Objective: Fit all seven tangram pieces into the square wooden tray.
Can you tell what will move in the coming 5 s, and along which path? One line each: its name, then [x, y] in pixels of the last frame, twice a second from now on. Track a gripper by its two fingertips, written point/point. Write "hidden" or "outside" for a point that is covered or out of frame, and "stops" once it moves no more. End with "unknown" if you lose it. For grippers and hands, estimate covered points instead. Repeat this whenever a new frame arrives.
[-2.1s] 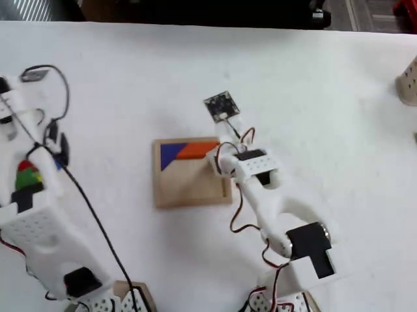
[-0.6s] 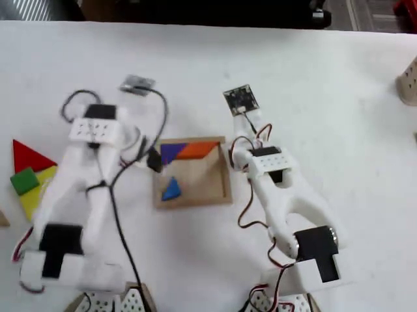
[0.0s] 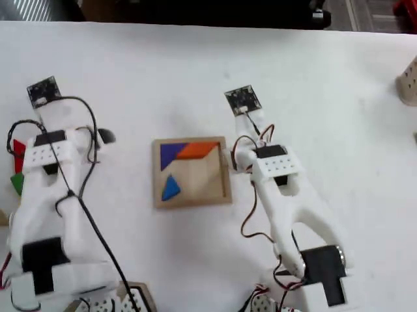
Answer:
right gripper: [223, 152]/[229, 150] [205, 179]/[210, 175] [190, 192]/[195, 188] [177, 196]/[181, 192] [170, 192]/[175, 188] [173, 194]/[177, 190] [178, 197]/[182, 193] [175, 195]/[180, 191] [173, 193]/[178, 189] [175, 189]/[180, 185] [195, 177]/[200, 173]

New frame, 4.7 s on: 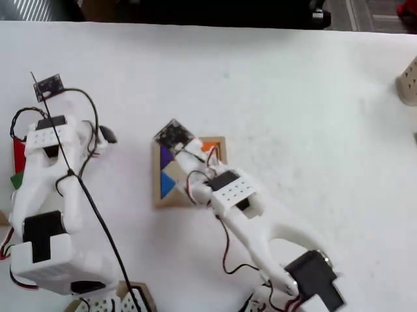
left gripper: [79, 150]/[117, 142] [68, 156]/[104, 145] [34, 176]/[64, 159] [8, 203]/[29, 180] [3, 234]/[23, 209] [0, 231]/[6, 208] [0, 231]/[10, 209] [0, 231]/[9, 209] [0, 230]/[6, 208] [0, 229]/[3, 210] [0, 229]/[0, 211]
right gripper: [177, 187]/[181, 183] [208, 170]/[213, 167] [207, 167]/[212, 164] [207, 166]/[212, 162] [207, 172]/[212, 168] [207, 173]/[212, 170] stops

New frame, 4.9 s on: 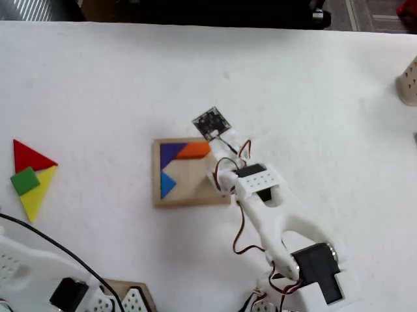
tan triangle: hidden hidden hidden hidden hidden hidden hidden hidden [49, 172] [116, 162] [184, 153]
left gripper: [0, 229]/[0, 211] outside outside outside outside outside outside outside [47, 175]/[62, 168] [111, 163]/[126, 161] [171, 149]/[186, 152]
right gripper: [208, 175]/[212, 172] [208, 176]/[212, 173] [207, 177]/[212, 174] [207, 177]/[212, 174] [207, 177]/[212, 174] [207, 177]/[212, 174] [207, 177]/[212, 174] [215, 166]/[220, 163] [220, 161]/[225, 158] stops

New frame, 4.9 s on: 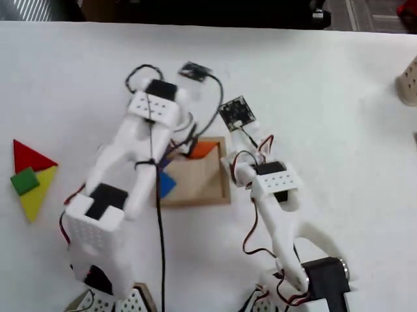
tan triangle: [182, 151] [194, 159] [205, 166] [212, 171] [211, 172] hidden hidden [209, 170] [208, 168] [208, 168] [202, 170]
left gripper: [175, 151]/[190, 155] [154, 140]/[171, 142] [134, 130]/[152, 129] [119, 125]/[133, 123] [117, 126]/[126, 125] [113, 126]/[122, 125] [109, 127]/[118, 125] stops
right gripper: [221, 160]/[226, 157] [221, 162]/[226, 160] [221, 164]/[226, 162] [214, 173]/[219, 170] [203, 183]/[208, 180] [194, 188]/[199, 185] [193, 186]/[197, 182] [198, 177]/[202, 173] [195, 177]/[199, 173] [200, 172]/[205, 168] [201, 169]/[206, 165]

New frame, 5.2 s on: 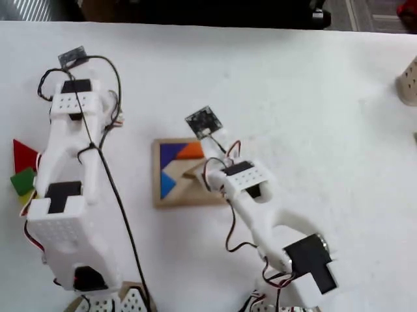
tan triangle: [196, 172] [195, 172] [194, 170] [194, 168] [194, 166] [192, 165] [191, 163] stops
left gripper: [109, 127]/[118, 125] [109, 127]/[118, 125] [109, 127]/[118, 125] [109, 127]/[118, 125] [109, 127]/[117, 125] [105, 129]/[114, 127] [100, 131]/[109, 129] [94, 134]/[104, 132] [43, 157]/[55, 153] [27, 194]/[49, 180] [17, 192]/[36, 180]
right gripper: [195, 173]/[200, 169] [194, 182]/[198, 178] [189, 189]/[194, 185] [191, 183]/[195, 179] [193, 177]/[197, 173] [198, 173]/[202, 169] [203, 169]/[208, 166] [209, 166]/[214, 162] [212, 163]/[216, 160] stops

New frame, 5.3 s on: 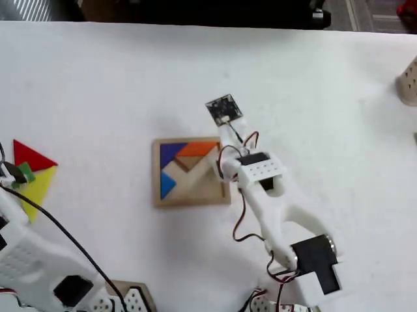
green square: [22, 175] [21, 175] [19, 175] [27, 183] [38, 194] [39, 197] [39, 199] [38, 198] [38, 195] [39, 194] [49, 190]
left gripper: [10, 192]/[27, 181] [12, 189]/[30, 172] [16, 188]/[34, 170] [18, 187]/[34, 170] [20, 186]/[34, 171] [26, 194]/[44, 179] [33, 205]/[57, 188] [35, 208]/[61, 191] [33, 205]/[59, 190] [34, 204]/[58, 192] [45, 198]/[67, 190]

